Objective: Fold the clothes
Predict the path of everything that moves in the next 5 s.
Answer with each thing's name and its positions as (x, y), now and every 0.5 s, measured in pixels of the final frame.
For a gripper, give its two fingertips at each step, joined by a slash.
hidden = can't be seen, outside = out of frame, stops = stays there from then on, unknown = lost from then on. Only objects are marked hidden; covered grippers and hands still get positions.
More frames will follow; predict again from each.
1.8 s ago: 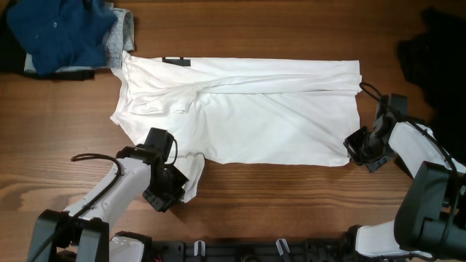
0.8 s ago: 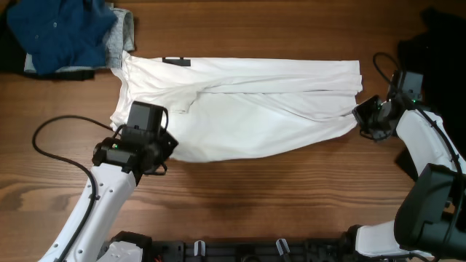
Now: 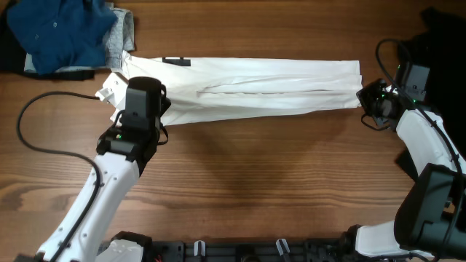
robot's left gripper: (147, 95)/(147, 95) (143, 82)/(143, 82) (133, 75)/(134, 74) (116, 84)/(133, 56) (152, 90)/(169, 75) (152, 101)/(155, 98) (154, 111)/(155, 110) (140, 116)/(141, 114) (128, 123)/(131, 118) (109, 125)/(127, 96) (113, 125)/(131, 96)
robot's right gripper: (364, 96)/(364, 96) (359, 78)/(359, 79) (354, 79)/(356, 81) (346, 67)/(360, 86) (349, 69)/(361, 80) (341, 82)/(341, 82) (332, 97)/(332, 97) (338, 97)/(338, 97) (343, 98)/(344, 99) (356, 59)/(386, 72) (366, 78)/(390, 88)

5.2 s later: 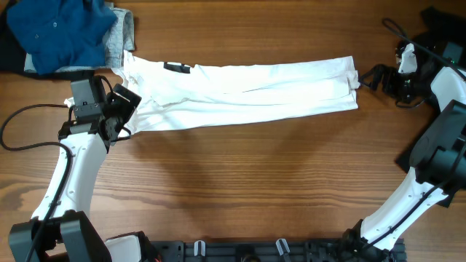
white T-shirt with black print: (233, 93) (233, 93) (233, 93) (232, 93) (237, 93) (247, 95) (236, 95) (230, 95) stops
robot's right gripper: (360, 80)/(383, 89) (356, 76)/(376, 84) (333, 81)/(352, 86) (331, 88)/(333, 88) (346, 91)/(346, 91) (359, 88)/(360, 88) (321, 85)/(321, 85) (302, 87)/(307, 88) (286, 82)/(319, 85) (321, 68)/(323, 69) (306, 85)/(307, 85)

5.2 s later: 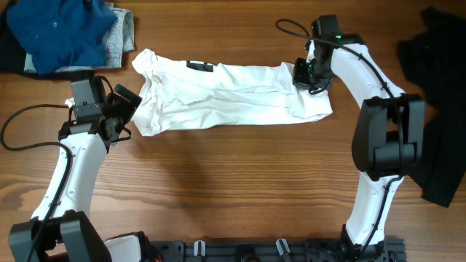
white T-shirt with black print: (229, 95) (229, 95) (229, 95) (229, 95) (230, 95) (239, 94) (248, 94) (253, 94) stops
robot's left gripper: (115, 125)/(133, 96) (115, 125)/(133, 96) (115, 125)/(133, 96) (115, 125)/(133, 96) (115, 125)/(133, 96) (115, 126)/(133, 97) (115, 125)/(133, 96) (115, 125)/(133, 96) (115, 125)/(133, 96) (115, 125)/(133, 97) (127, 111)/(144, 84)
robot's right gripper: (297, 85)/(299, 85) (291, 86)/(295, 87) (340, 59)/(368, 71) (308, 81)/(327, 91) (309, 90)/(310, 90) (353, 87)/(354, 88) (336, 85)/(337, 85) (281, 88)/(314, 88) (306, 77)/(310, 77) (283, 116)/(283, 116) (290, 49)/(322, 55)

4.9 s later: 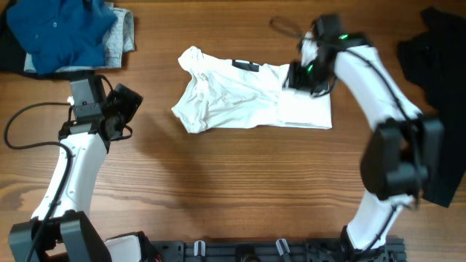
white T-shirt with black print: (253, 94) (253, 94) (253, 94) (253, 94) (258, 94) (247, 95) (205, 93) (231, 95) (234, 95) stops
robot's left gripper: (121, 118)/(136, 93) (161, 103)/(176, 83) (172, 88)/(189, 71) (194, 92)/(213, 81) (214, 97)/(231, 91) (201, 98)/(202, 97) (160, 82)/(160, 82) (228, 83)/(229, 83) (241, 88)/(261, 89) (226, 85)/(254, 83) (174, 82)/(197, 64)
robot's right gripper: (284, 79)/(299, 82) (314, 43)/(348, 52) (315, 44)/(349, 52) (315, 44)/(349, 52) (316, 44)/(349, 52) (317, 44)/(347, 51) (297, 58)/(322, 63) (265, 95)/(280, 95) (264, 97)/(284, 98) (307, 56)/(331, 63) (305, 50)/(330, 56)

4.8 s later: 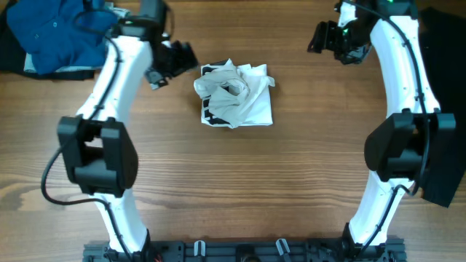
robot's left gripper: (170, 82)/(196, 67) (192, 95)/(210, 76) (209, 80)/(209, 80) (242, 74)/(243, 74) (260, 85)/(282, 77) (194, 68)/(223, 54) (208, 104)/(235, 94) (230, 105)/(242, 101) (260, 105)/(270, 104) (246, 95)/(268, 94) (156, 86)/(182, 66)
robot's right gripper: (309, 49)/(334, 56) (305, 50)/(330, 56) (305, 50)/(330, 56) (306, 51)/(329, 56) (306, 51)/(329, 57) (306, 51)/(329, 57) (306, 51)/(329, 56) (306, 52)/(329, 57) (306, 51)/(329, 57) (301, 43)/(323, 49) (246, 65)/(266, 58)

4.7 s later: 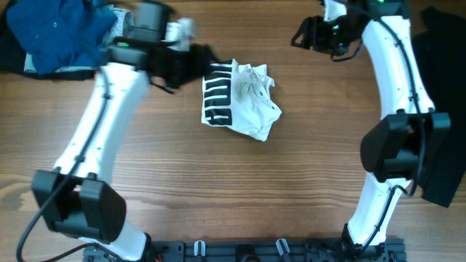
white T-shirt with black print: (240, 98) (240, 98) (240, 98) (240, 98) (240, 98) (240, 98) (240, 98) (240, 98) (244, 98) (248, 98) (252, 99)
robot's left gripper: (194, 76)/(219, 67) (143, 93)/(168, 70) (135, 95)/(161, 71) stops
robot's right gripper: (290, 44)/(310, 47) (227, 80)/(248, 66) (233, 92)/(252, 76) (249, 78)/(250, 78) (272, 63)/(299, 54) (258, 69)/(289, 64) (257, 88)/(270, 86) (271, 90)/(271, 90) (285, 95)/(302, 95) (274, 62)/(286, 61) (263, 93)/(263, 93)

